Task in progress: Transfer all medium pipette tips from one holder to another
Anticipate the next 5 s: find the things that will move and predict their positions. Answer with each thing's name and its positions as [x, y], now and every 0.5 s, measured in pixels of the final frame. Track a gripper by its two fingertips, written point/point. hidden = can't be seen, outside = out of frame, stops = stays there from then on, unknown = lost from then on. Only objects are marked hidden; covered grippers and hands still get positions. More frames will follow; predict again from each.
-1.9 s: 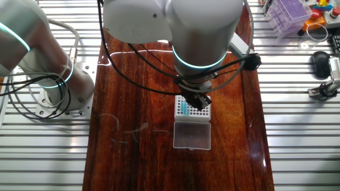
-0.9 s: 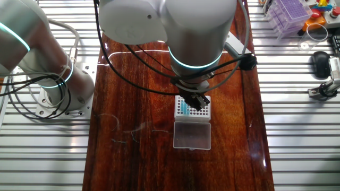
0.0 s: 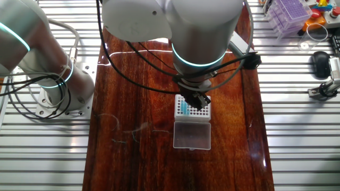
gripper: [189, 101]/[190, 102] [189, 102]/[190, 103] [189, 104]/[190, 105] [189, 106]/[190, 107] [188, 102]/[192, 107] [188, 77]/[190, 81] [184, 58]/[186, 63] [185, 61]/[185, 61] [186, 58]/[186, 58] [189, 36]/[189, 36] [189, 17]/[189, 17]

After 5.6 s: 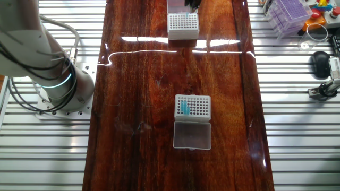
blue pipette tip: [187, 14] [187, 14] [187, 14] [187, 14] [187, 14] [188, 14] [191, 16] [190, 23] [190, 27] [192, 33] [195, 48]
gripper: [188, 8]/[190, 12] [186, 7]/[192, 14] [185, 10]/[191, 17] [185, 13]/[188, 17] [187, 14]/[188, 16] [187, 11]/[188, 12] [192, 11]/[193, 12] [191, 23]/[192, 24] [191, 23]/[193, 24] [192, 25]/[192, 26] [197, 46]/[198, 48]

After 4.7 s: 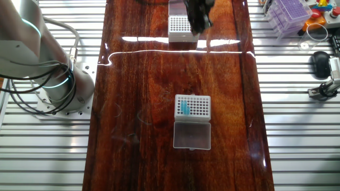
blue pipette tip: [193, 37] [198, 60] [200, 72] [199, 84] [196, 95] [193, 100] [191, 102] [190, 103] [189, 105] stops
gripper: [195, 37]/[195, 38] [200, 62]/[201, 63] [203, 71]/[204, 73] [202, 82]/[203, 84] [196, 95]/[198, 96] [194, 97]/[196, 98] [193, 100]/[194, 102] [190, 101]/[191, 102] [188, 101]/[189, 103] [189, 102]/[190, 104] [188, 101]/[191, 105]

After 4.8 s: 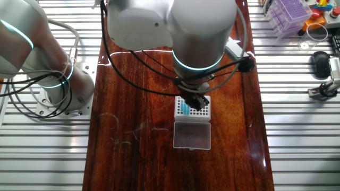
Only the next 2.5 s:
gripper: [189, 102]/[190, 104] [190, 100]/[194, 104] [199, 81]/[202, 85] [208, 70]/[210, 72] [208, 71]/[208, 71] [220, 73]/[220, 73]

